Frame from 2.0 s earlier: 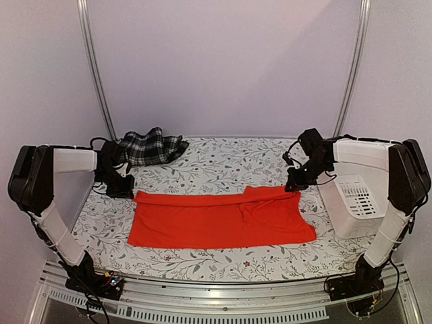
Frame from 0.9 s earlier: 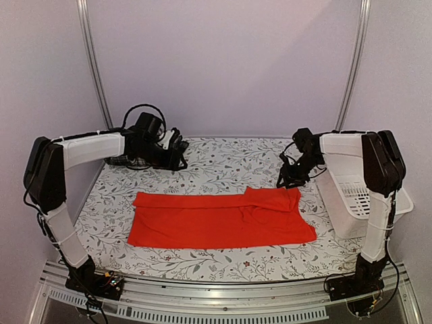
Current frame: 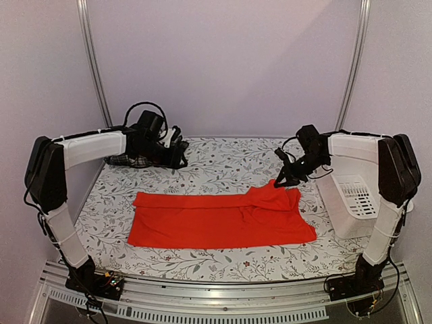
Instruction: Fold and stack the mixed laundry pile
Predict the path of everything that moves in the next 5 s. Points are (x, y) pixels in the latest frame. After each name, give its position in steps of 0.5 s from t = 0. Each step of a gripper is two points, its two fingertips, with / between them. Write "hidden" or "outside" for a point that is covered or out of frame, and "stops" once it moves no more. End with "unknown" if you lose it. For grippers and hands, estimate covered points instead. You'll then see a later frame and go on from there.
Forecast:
robot's left gripper: (174, 164)/(187, 165) (171, 172)/(184, 173) (169, 171)/(182, 172) (167, 170)/(180, 171) (157, 179)/(171, 180) (127, 194)/(141, 188) (148, 189)/(159, 184) (143, 188)/(155, 183) (134, 187)/(146, 182) (130, 193)/(143, 188) (129, 195)/(142, 189)
robot's right gripper: (275, 187)/(275, 187) (275, 226)/(278, 227) (269, 212)/(276, 213) (254, 211)/(262, 212) (258, 214)/(266, 214) (291, 186)/(301, 188) (267, 186)/(274, 187) (242, 223)/(248, 222) (292, 181)/(301, 182) (294, 196)/(303, 197) (295, 198)/(295, 198)

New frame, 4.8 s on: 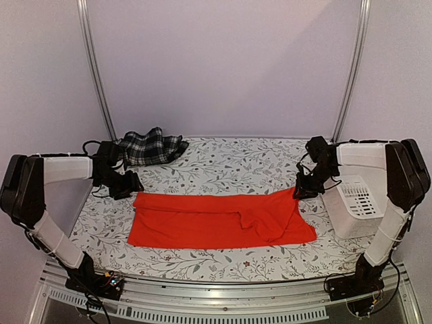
red T-shirt: (223, 220) (223, 219) (223, 219) (222, 218) (216, 215) (211, 213) stops
robot's left gripper: (130, 195)/(143, 189) (129, 199)/(140, 193) (132, 200)/(143, 194) (141, 194)/(143, 193) (123, 198)/(123, 198) (107, 195)/(117, 187) (138, 176)/(150, 173) (207, 187)/(217, 189) (223, 200)/(234, 201) (222, 203)/(234, 203) (222, 205)/(232, 205)
robot's right gripper: (293, 197)/(298, 198) (297, 192)/(297, 192) (297, 194)/(297, 194) (298, 194)/(298, 194) (286, 180)/(287, 180) (272, 166)/(283, 167) (267, 186)/(278, 186) (269, 199)/(277, 202) (266, 206)/(274, 210) (264, 211)/(267, 213) (265, 214)/(271, 218)

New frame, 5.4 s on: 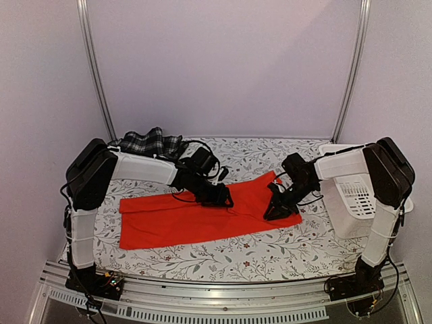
red T-shirt: (211, 213) (211, 213) (211, 213) (211, 213) (211, 213) (214, 199) (215, 194) (229, 210) (236, 218) (235, 217) (236, 205)
robot's left gripper: (222, 205)/(232, 205) (227, 206)/(228, 206) (223, 208)/(228, 209) (208, 190)/(218, 190) (204, 186)/(214, 187) (168, 187)/(179, 187) (176, 208)/(185, 211) (205, 245)/(209, 249) (235, 224)/(241, 229) (201, 194)/(210, 196) (202, 188)/(211, 188)
robot's right gripper: (265, 217)/(267, 219) (262, 218)/(262, 218) (254, 222)/(258, 224) (265, 197)/(273, 200) (256, 213)/(264, 215) (260, 180)/(267, 179) (265, 149)/(275, 148) (273, 154)/(283, 155) (271, 168)/(280, 170) (255, 193)/(260, 193) (249, 171)/(254, 171)

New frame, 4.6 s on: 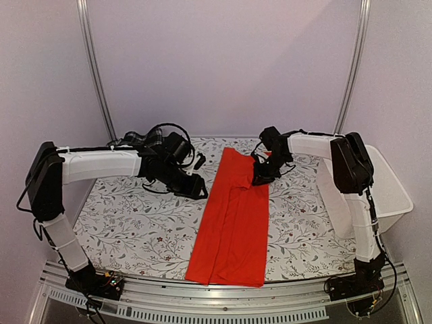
red T-shirt: (235, 217) (236, 205) (237, 205) stops
robot's left gripper: (196, 194)/(206, 196) (207, 188)/(216, 188) (211, 188)/(219, 188) (201, 180)/(213, 181) (200, 239)/(213, 241) (203, 252)/(215, 252) (208, 258)/(218, 259) (200, 260)/(211, 259) (198, 257)/(207, 257) (211, 258)/(211, 258) (213, 249)/(213, 249)
robot's right gripper: (254, 184)/(258, 184) (252, 174)/(258, 174) (253, 183)/(259, 184) (253, 180)/(262, 181) (273, 225)/(281, 227) (271, 240)/(280, 243) (268, 252)/(274, 253) (273, 257)/(274, 257) (274, 257)/(274, 257) (275, 256)/(276, 256) (270, 245)/(270, 245)

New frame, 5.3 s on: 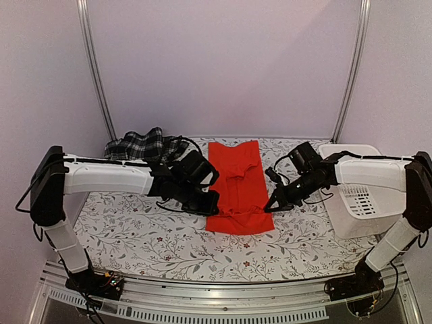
red T-shirt: (238, 191) (237, 182) (237, 181) (237, 180) (237, 180) (236, 180) (236, 180) (236, 180) (237, 191) (236, 199) (236, 193)
robot's left gripper: (216, 211)/(216, 211) (213, 180)/(213, 180) (213, 174)/(213, 174) (200, 166)/(210, 165) (223, 188)/(231, 186) (220, 211)/(227, 209) (200, 213)/(208, 210) (203, 210)/(208, 209) (206, 218)/(206, 218) (210, 226)/(210, 226) (201, 186)/(201, 186)
robot's right gripper: (266, 210)/(266, 210) (263, 181)/(263, 181) (260, 175)/(260, 175) (261, 166)/(268, 169) (250, 191)/(254, 194) (256, 214)/(259, 218) (267, 207)/(272, 210) (264, 210)/(269, 213) (268, 219)/(269, 219) (280, 223)/(281, 223) (270, 179)/(270, 179)

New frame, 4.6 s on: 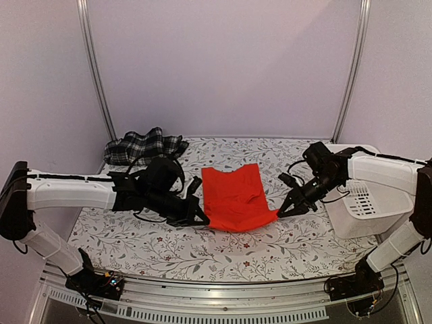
red T-shirt: (236, 201) (236, 190) (234, 199) (232, 207) (230, 215) (230, 216) (230, 213) (230, 213) (230, 211) (230, 206) (230, 205)
robot's left gripper: (208, 222)/(208, 222) (203, 175)/(203, 175) (207, 188)/(207, 188) (197, 212)/(197, 212) (197, 190)/(197, 190) (198, 194)/(198, 194) (185, 175)/(202, 170) (210, 183)/(226, 178) (220, 197)/(234, 189) (212, 188)/(222, 177) (227, 197)/(238, 189)
robot's right gripper: (279, 215)/(279, 215) (265, 171)/(266, 171) (259, 187)/(260, 187) (262, 217)/(262, 218) (266, 191)/(266, 191) (262, 194)/(262, 194) (262, 163)/(273, 167) (247, 177)/(253, 183) (238, 188)/(244, 196) (241, 178)/(247, 187) (236, 190)/(241, 199)

